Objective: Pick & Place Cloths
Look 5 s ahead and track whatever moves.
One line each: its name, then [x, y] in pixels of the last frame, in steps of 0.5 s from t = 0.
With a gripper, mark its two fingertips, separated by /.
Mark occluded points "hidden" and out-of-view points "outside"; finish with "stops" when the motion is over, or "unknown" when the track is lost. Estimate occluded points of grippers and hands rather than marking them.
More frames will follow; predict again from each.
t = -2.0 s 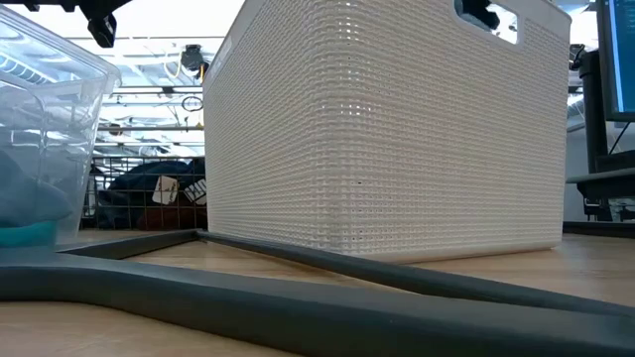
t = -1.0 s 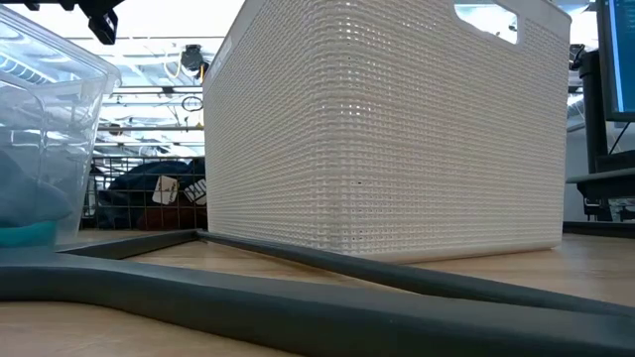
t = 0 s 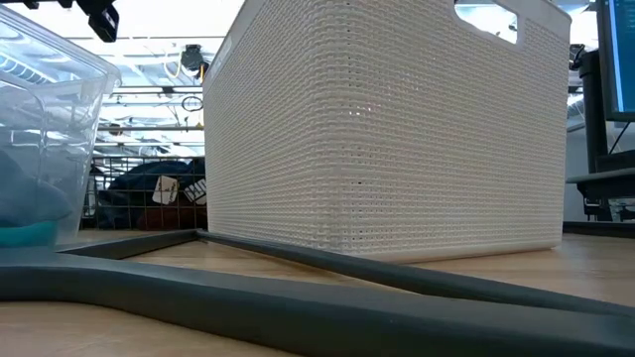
robot's right gripper: outside [322, 7]/[323, 9] [352, 91]/[356, 96] [355, 81]/[358, 87] [358, 70]/[361, 76] [354, 70]/[357, 77] [351, 70]/[354, 77] [347, 71]/[355, 85] [332, 26]/[334, 49] [339, 13]/[340, 38] [393, 30]/[391, 53]

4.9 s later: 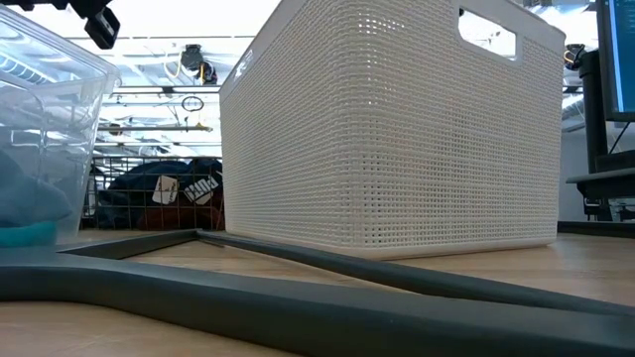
robot's left gripper: outside outside outside outside outside outside outside [150, 3]/outside [150, 3]/outside [150, 4]/outside [150, 29]/[147, 20]
robot's right gripper: [383, 27]/[383, 50] [409, 47]/[398, 72] [415, 79]/[399, 107] [402, 100]/[387, 121] [395, 141]/[384, 149] [355, 100]/[354, 101] [368, 101]/[368, 101] [394, 114]/[394, 114] [407, 113]/[408, 114] [410, 75]/[411, 78] [435, 19]/[435, 19]

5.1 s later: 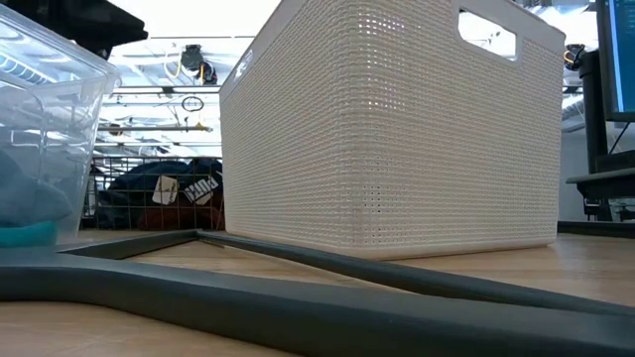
robot's left gripper: [150, 34]/[147, 26] [148, 47]/[145, 40] [147, 51]/[144, 44] [147, 50]/[144, 44] [146, 48]/[143, 41] [146, 47]/[142, 40] [146, 39]/[141, 32] [144, 33]/[139, 25] [142, 43]/[136, 37] [133, 66]/[127, 59] [155, 87]/[149, 81]
robot's right gripper: [441, 18]/[441, 18] [473, 25]/[473, 25] [502, 43]/[502, 43] [525, 50]/[525, 50] [518, 67]/[518, 68] [491, 85]/[491, 85] [481, 110]/[481, 110] [486, 127]/[486, 127] stops

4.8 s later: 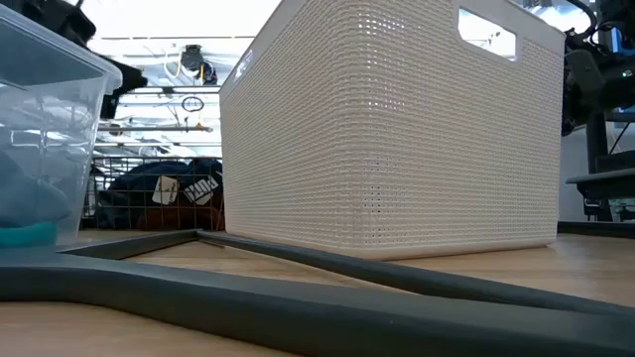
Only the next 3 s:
robot's left gripper: [148, 76]/[142, 70] [156, 93]/[150, 86] [157, 96]/[152, 88] [158, 90]/[153, 82] stops

